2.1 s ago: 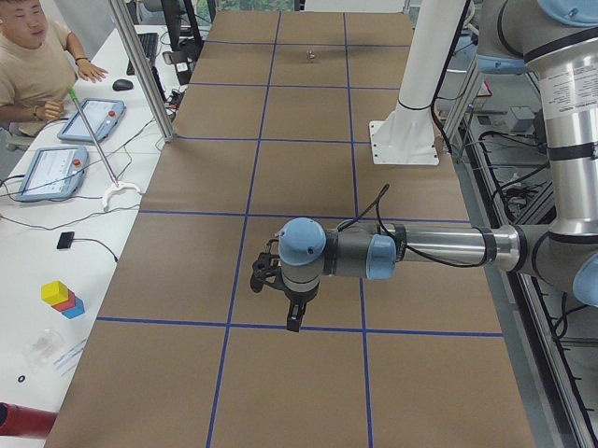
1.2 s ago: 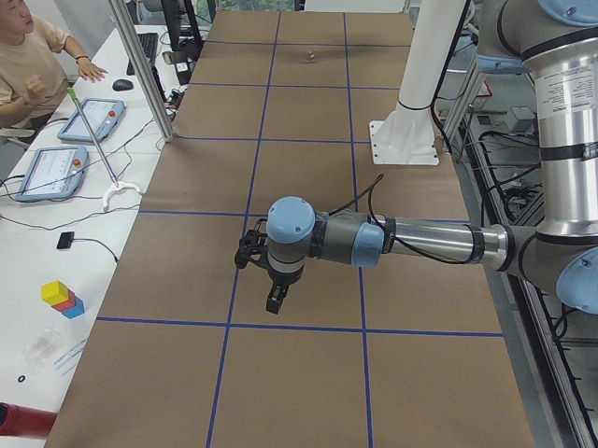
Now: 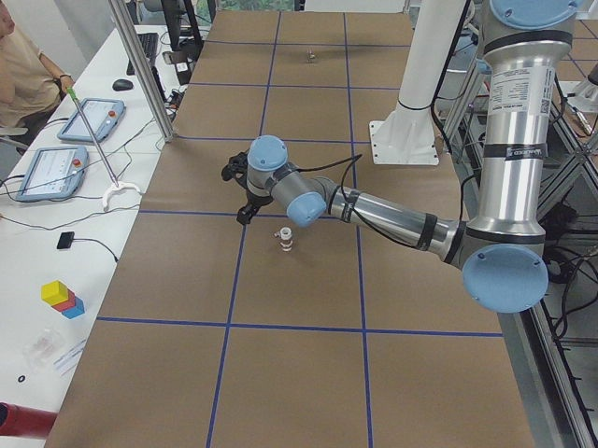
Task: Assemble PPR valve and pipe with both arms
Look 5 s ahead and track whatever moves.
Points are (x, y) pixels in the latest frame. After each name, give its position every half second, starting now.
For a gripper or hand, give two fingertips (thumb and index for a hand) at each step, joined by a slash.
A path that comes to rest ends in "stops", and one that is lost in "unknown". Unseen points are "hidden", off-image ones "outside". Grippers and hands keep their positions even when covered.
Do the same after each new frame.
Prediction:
white PPR valve: (285, 239) (285, 239) (285, 239) (285, 239) (285, 239) (286, 238) (287, 229) (289, 202) (292, 171) (294, 139) (295, 128)
hand on the left: outside outside outside outside (59, 84)/(64, 87) (49, 82)/(55, 87) (34, 111)/(41, 118) (26, 135)/(32, 142) (23, 141)/(28, 148) (20, 146)/(24, 153) (17, 144)/(21, 151)
hand on the right: (65, 91)/(71, 94) (65, 91)/(71, 94) (65, 91)/(71, 93) (65, 91)/(71, 93) (65, 90)/(70, 92) (58, 78)/(63, 82) (74, 82)/(80, 87) (90, 91)/(97, 96) (93, 93)/(102, 97) (96, 94)/(107, 98) (97, 94)/(108, 98)
robot's left gripper: (247, 222)/(266, 201) (267, 232)/(285, 214) (276, 241)/(294, 224) (280, 248)/(297, 231) (277, 244)/(295, 229) (279, 245)/(292, 233) (282, 234)/(291, 226) (277, 206)/(282, 196) (279, 163)/(281, 153) (294, 135)/(295, 126) (295, 129)/(295, 121)

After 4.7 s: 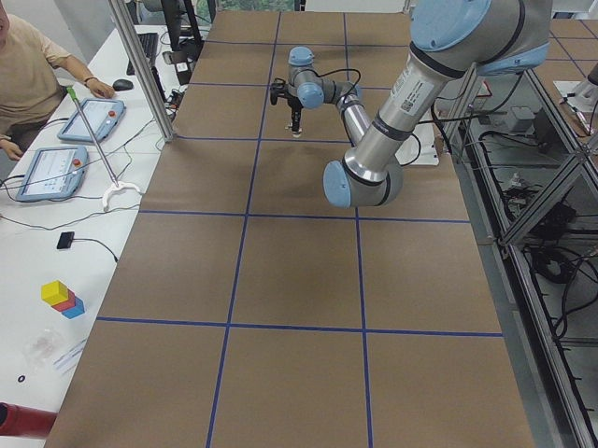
hand on the left: (19, 148)/(22, 155) (16, 142)/(20, 148) (13, 136)/(17, 142) (13, 136)/(16, 142) (12, 136)/(16, 143) (12, 136)/(16, 143) outside outside outside outside outside
hand on the right: (97, 94)/(108, 98) (97, 94)/(108, 98) (97, 93)/(108, 98) (98, 93)/(108, 98) (99, 93)/(109, 98) (90, 88)/(97, 93) (59, 71)/(59, 75) (45, 66)/(42, 69) (58, 79)/(59, 82) (68, 90)/(74, 92) (68, 90)/(74, 92)
robot's left gripper: (295, 131)/(295, 123) (294, 131)/(294, 123) (294, 135)/(294, 127) (294, 136)/(294, 129) (292, 133)/(294, 120) (286, 126)/(291, 111) (269, 155)/(284, 142) (250, 186)/(269, 173) (245, 205)/(263, 190) stops
robot's right gripper: (302, 13)/(304, 5) (302, 14)/(304, 5) (302, 13)/(303, 5) (302, 13)/(303, 5) (302, 13)/(303, 5) (302, 13)/(303, 5) (302, 19)/(301, 12) (306, 31)/(304, 24) (306, 47)/(305, 39) (307, 58)/(307, 49) (308, 60)/(308, 54)

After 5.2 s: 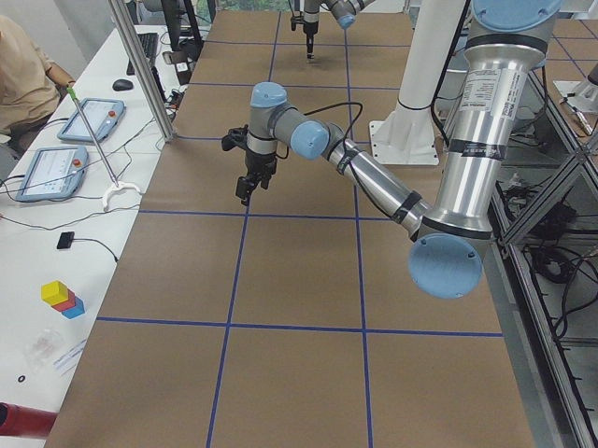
small metal pipe fitting: (310, 56) (302, 58) (294, 60) (290, 68) (290, 83) (291, 96) (292, 109) (293, 118) stops
robot's left gripper: (245, 205)/(263, 190) (247, 207)/(265, 192) (256, 225)/(273, 206) (257, 270)/(276, 246) (259, 279)/(278, 254) stops
robot's right gripper: (308, 61)/(308, 55) (308, 60)/(307, 57) (297, 60)/(297, 58) (283, 66)/(284, 63) (289, 86)/(291, 83) (287, 106)/(290, 103) (288, 115)/(291, 111) (291, 117)/(294, 113) stops

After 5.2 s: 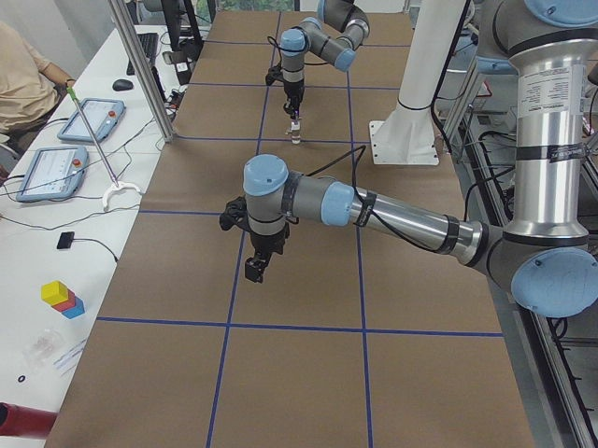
robot's left gripper: (259, 280)/(278, 254) (259, 280)/(278, 254) (259, 279)/(278, 254) (259, 279)/(278, 254) (259, 280)/(278, 254) (259, 280)/(278, 254) (259, 280)/(278, 254) (259, 280)/(278, 254) (262, 283)/(280, 257) (266, 297)/(282, 269) (266, 312)/(282, 282)
robot's right gripper: (292, 119)/(295, 115) (293, 119)/(295, 115) (293, 120)/(296, 116) (293, 121)/(296, 117) (293, 121)/(296, 117) (293, 121)/(296, 117) (292, 123)/(298, 114) (291, 122)/(297, 112) (277, 105)/(286, 93) (260, 66)/(267, 55) (265, 29)/(265, 18)

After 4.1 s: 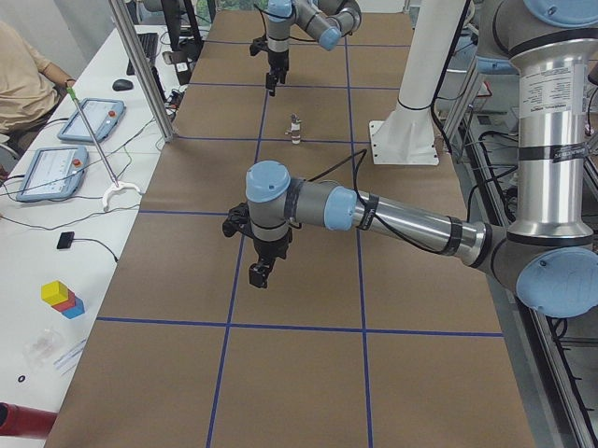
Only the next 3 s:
robot's left gripper: (263, 285)/(281, 259) (265, 302)/(282, 274) (268, 316)/(283, 286) (273, 321)/(288, 291) stops
robot's right gripper: (272, 96)/(281, 85) (258, 54)/(263, 44) (271, 21)/(270, 11) (297, 7)/outside (310, 6)/outside stops

